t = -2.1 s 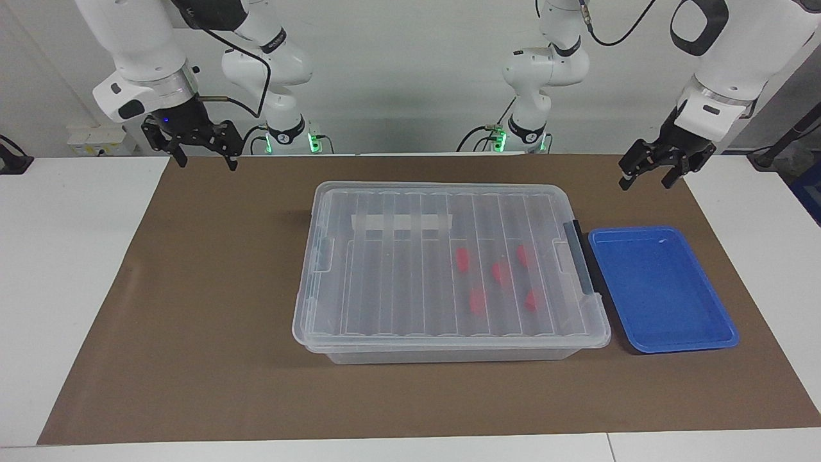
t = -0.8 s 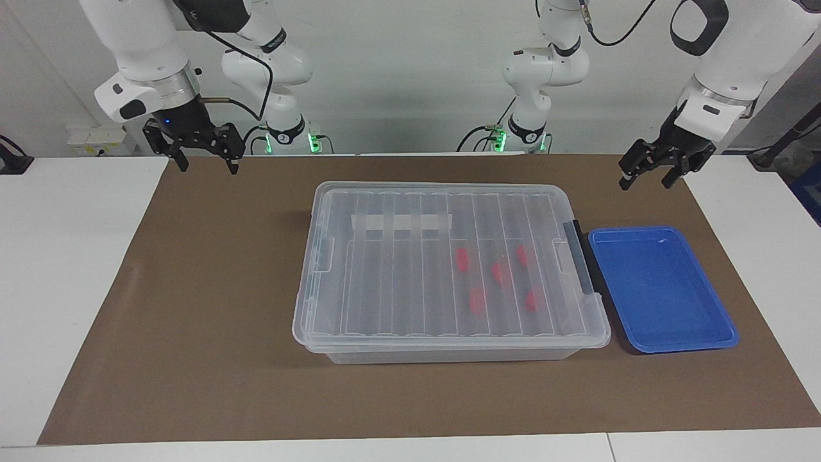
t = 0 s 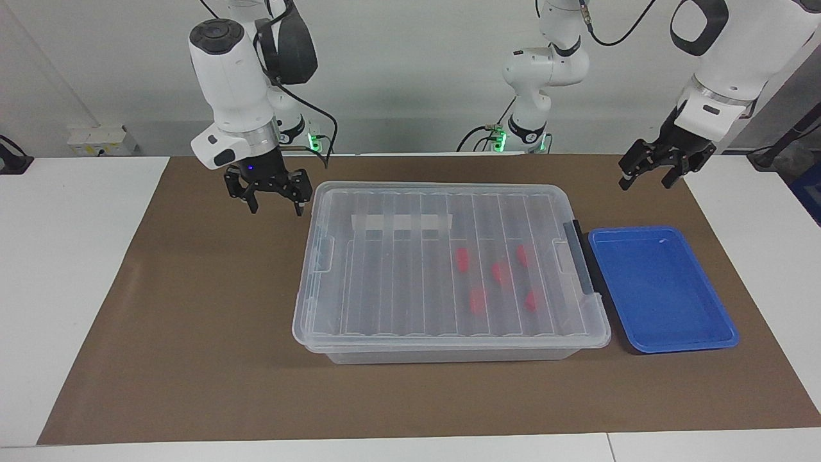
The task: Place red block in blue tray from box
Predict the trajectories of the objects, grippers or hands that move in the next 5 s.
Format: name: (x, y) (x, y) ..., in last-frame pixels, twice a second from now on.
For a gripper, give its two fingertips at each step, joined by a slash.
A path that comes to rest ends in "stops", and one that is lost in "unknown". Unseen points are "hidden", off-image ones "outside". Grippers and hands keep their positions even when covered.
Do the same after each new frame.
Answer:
clear plastic box lid: (446, 262) (446, 262) (446, 262) (446, 262) (435, 262) (403, 262) (373, 261) (346, 260) (337, 259) stops
robot's left gripper: (627, 186)/(666, 184) (627, 186)/(666, 184) (627, 186)/(666, 184) (627, 186)/(666, 184) (627, 186)/(666, 184) (627, 186)/(666, 184) (627, 186)/(666, 184) (627, 186)/(666, 184) (633, 198)/(666, 188) (565, 227)/(599, 212) (536, 251)/(569, 237)
robot's right gripper: (256, 210)/(298, 212) (265, 225)/(305, 227) (277, 227)/(316, 229) (285, 228)/(324, 229) (275, 232)/(314, 230) (237, 240)/(277, 234) (207, 242)/(248, 232) (182, 244)/(222, 227) (182, 243)/(221, 225) (184, 223)/(224, 204) (202, 197)/(247, 190)

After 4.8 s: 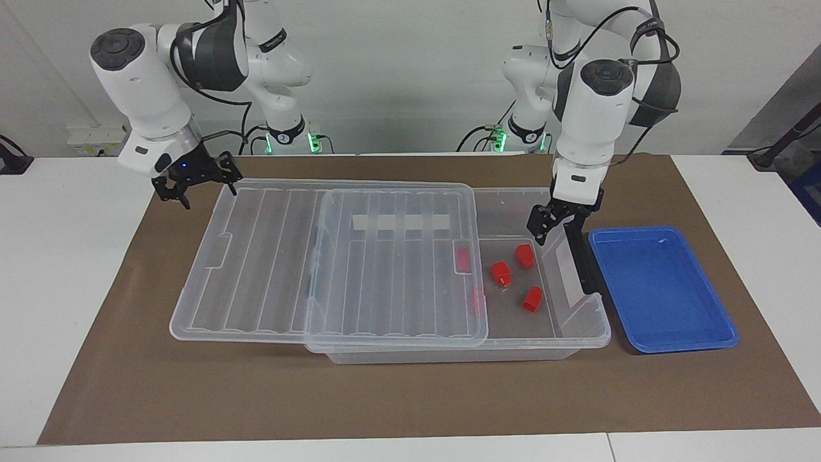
red block: (502, 273) (502, 273) (502, 273) (502, 273) (502, 273) (503, 274) (504, 276) (511, 270) (564, 245) (646, 233) (679, 248)
robot's left gripper: (542, 243)/(577, 228) (524, 256)/(556, 242) (492, 265)/(523, 252) (488, 277)/(518, 264) (489, 279)/(518, 266) (487, 280)/(517, 269) (494, 280)/(508, 275) (500, 276)/(511, 271) (547, 248)/(560, 242) (634, 226)/(649, 224) (681, 246)/(695, 245)
robot's right gripper: (191, 205)/(234, 193) (207, 185)/(251, 188) (197, 165)/(243, 172) (194, 168)/(240, 174) (203, 165)/(249, 170) (200, 165)/(246, 170) (195, 165)/(240, 171) (195, 166)/(240, 171) (192, 162)/(238, 167) (193, 161)/(236, 165) (197, 174)/(205, 175)

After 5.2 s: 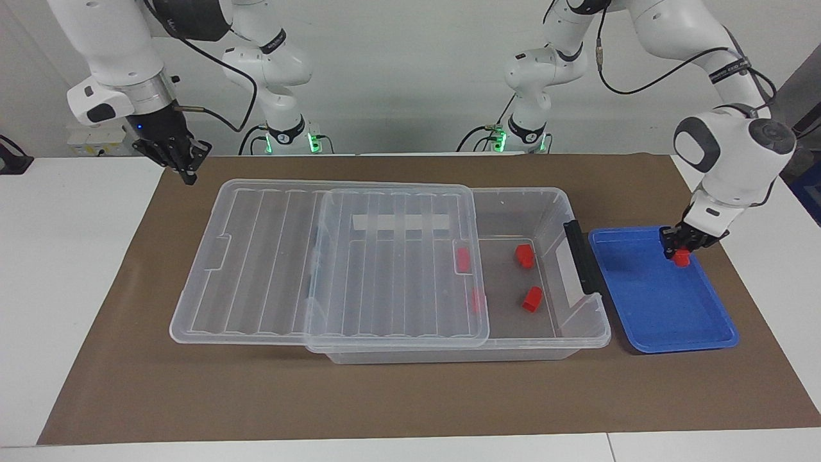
clear plastic box lid: (339, 261) (339, 261) (339, 261) (340, 261) (360, 261) (400, 261) (428, 261) (438, 261) (443, 262) stops
red block: (681, 257) (652, 263) (643, 266) (639, 267) stops
robot's left gripper: (668, 256)/(682, 255) (643, 264)/(656, 263) (634, 266)/(647, 265) (630, 268)/(642, 267) (621, 267)/(651, 265) (648, 236)/(686, 235) (647, 182)/(687, 182) (641, 178)/(681, 178) (641, 177)/(682, 178) (640, 182)/(688, 182) (638, 192)/(685, 192)
robot's right gripper: (190, 183)/(190, 183) (178, 232)/(178, 232) (168, 275)/(169, 275) (177, 290)/(177, 290) (208, 290)/(209, 290) (254, 285)/(254, 285) (283, 280)/(284, 280) (294, 278)/(294, 277) (295, 277)/(296, 277) stops

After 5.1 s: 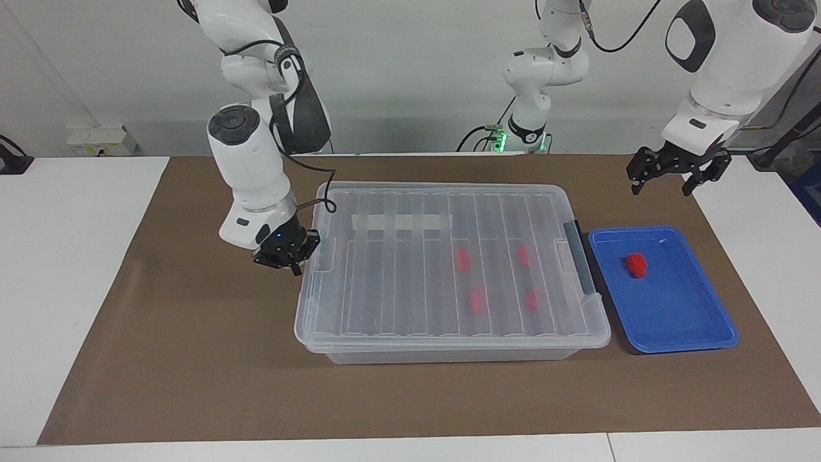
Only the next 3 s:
robot's right gripper: (296, 271)/(296, 271) (252, 239)/(259, 239) (189, 198)/(231, 200) (167, 170)/(214, 174) (178, 166)/(225, 170) (187, 164)/(234, 167) (187, 164)/(234, 169)

